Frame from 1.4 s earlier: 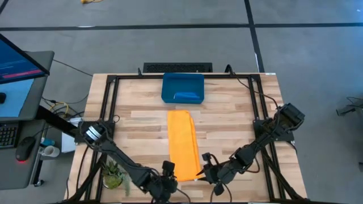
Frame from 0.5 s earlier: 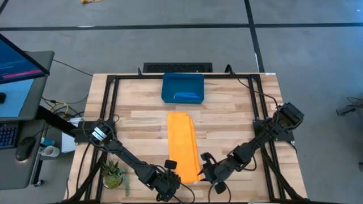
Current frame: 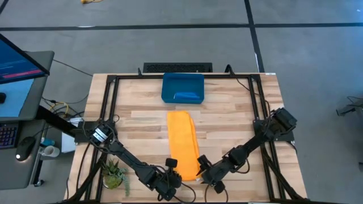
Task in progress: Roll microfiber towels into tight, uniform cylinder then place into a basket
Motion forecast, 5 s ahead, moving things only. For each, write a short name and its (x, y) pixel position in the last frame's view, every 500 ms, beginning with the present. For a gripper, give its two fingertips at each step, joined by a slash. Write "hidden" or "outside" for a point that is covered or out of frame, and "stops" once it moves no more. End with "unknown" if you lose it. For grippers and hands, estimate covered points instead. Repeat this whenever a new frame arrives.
orange microfiber towel: (183, 147) (184, 147) (186, 148) (187, 153) (187, 156) (187, 151) (187, 148) (188, 145) (188, 142) stops
robot's left gripper: (179, 175)/(179, 176) (179, 175)/(179, 175) (179, 177)/(179, 177) (177, 182)/(177, 182) (172, 177)/(172, 177) (170, 153)/(170, 153) (174, 139)/(174, 139) (174, 136)/(174, 136) (176, 136)/(176, 136) stops
robot's right gripper: (201, 184)/(197, 176) (200, 179)/(198, 172) (200, 178)/(199, 177) (202, 182)/(202, 182) (201, 184)/(201, 184) (197, 159)/(197, 159) (198, 146)/(198, 146) (199, 141)/(199, 141) (201, 141)/(201, 141) (200, 138)/(200, 138) (200, 138)/(200, 137)

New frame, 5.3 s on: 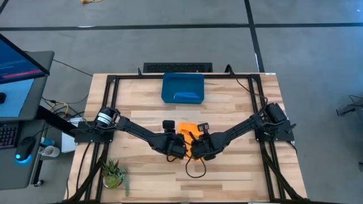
robot's left gripper: (173, 131)/(173, 134) (170, 134)/(170, 138) (165, 160)/(165, 164) (166, 164)/(166, 168) (166, 164)/(166, 168) (177, 163)/(178, 168) (197, 156)/(197, 161) (192, 135)/(194, 139) (186, 137)/(188, 141) (181, 133)/(183, 136) (180, 133)/(181, 137)
robot's right gripper: (202, 138)/(201, 138) (200, 137)/(200, 136) (199, 134)/(199, 134) (197, 129)/(197, 129) (197, 131)/(197, 125) (204, 127)/(204, 120) (214, 137)/(214, 131) (207, 140)/(207, 135) (201, 139)/(202, 135) (202, 140)/(202, 135) (204, 138)/(205, 133)

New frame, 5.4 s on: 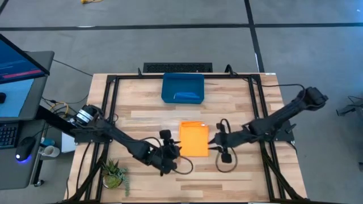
orange microfiber towel: (193, 139) (193, 139) (193, 139) (193, 139) (193, 139) (193, 139) (193, 139) (193, 141) (193, 141) (194, 141) (195, 155)
robot's left gripper: (180, 141)/(181, 145) (186, 156)/(185, 161) (184, 155)/(184, 160) (183, 156)/(183, 161) (185, 152)/(185, 156) (184, 150)/(184, 157) (183, 149)/(183, 156) (183, 152)/(183, 154) (183, 153)/(183, 154) (183, 154)/(183, 155) (184, 169)/(184, 170)
robot's right gripper: (208, 149)/(208, 143) (210, 153)/(210, 148) (213, 158)/(212, 153) (206, 158)/(205, 153) (206, 158)/(205, 153) (206, 160)/(206, 155) (208, 164)/(207, 158) (207, 163)/(206, 156) (206, 160)/(204, 152) (204, 159)/(203, 152) (206, 172)/(206, 171)

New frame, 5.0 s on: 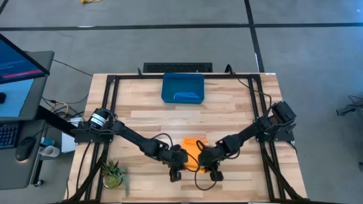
robot's left gripper: (184, 169)/(184, 170) (184, 170)/(184, 171) (180, 172)/(180, 175) (181, 181)/(180, 183) (184, 176)/(183, 178) (186, 167)/(186, 169) (185, 167)/(185, 169) (184, 169)/(184, 171) (186, 165)/(186, 167) (189, 163)/(190, 165) (189, 163)/(190, 165)
robot's right gripper: (206, 172)/(206, 171) (206, 176)/(205, 176) (206, 176)/(205, 176) (205, 176)/(205, 176) (205, 176)/(205, 176) (205, 176)/(205, 176) (204, 178)/(203, 176) (213, 174)/(212, 171) (218, 171)/(217, 168) (217, 173)/(216, 170) (209, 166)/(209, 163)

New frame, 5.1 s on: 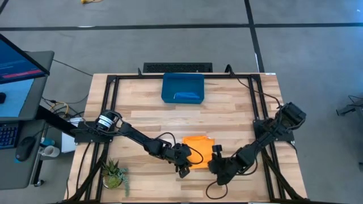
robot's right gripper: (208, 166)/(208, 163) (207, 163)/(207, 160) (207, 164)/(207, 161) (207, 164)/(207, 161) (207, 164)/(207, 161) (207, 165)/(207, 162) (207, 165)/(207, 162) (207, 165)/(207, 162) (206, 166)/(206, 163) (215, 164)/(215, 161) (215, 174)/(213, 169)

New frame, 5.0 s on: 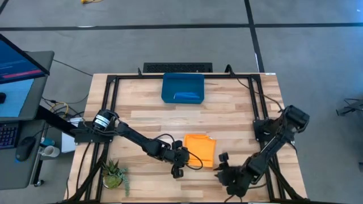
robot's left gripper: (185, 162)/(185, 165) (185, 162)/(185, 164) (185, 162)/(185, 164) (185, 162)/(185, 164) (185, 162)/(185, 164) (185, 162)/(185, 164) (186, 162)/(186, 165) (188, 163)/(188, 166) (188, 164)/(188, 167) (190, 162)/(189, 168) (190, 156)/(190, 162)
robot's right gripper: (215, 174)/(213, 169) (207, 170)/(205, 162) (209, 163)/(209, 156) (209, 163)/(209, 156) (211, 167)/(210, 157) (208, 169)/(207, 160) (208, 166)/(208, 158) (207, 161)/(207, 161) stops

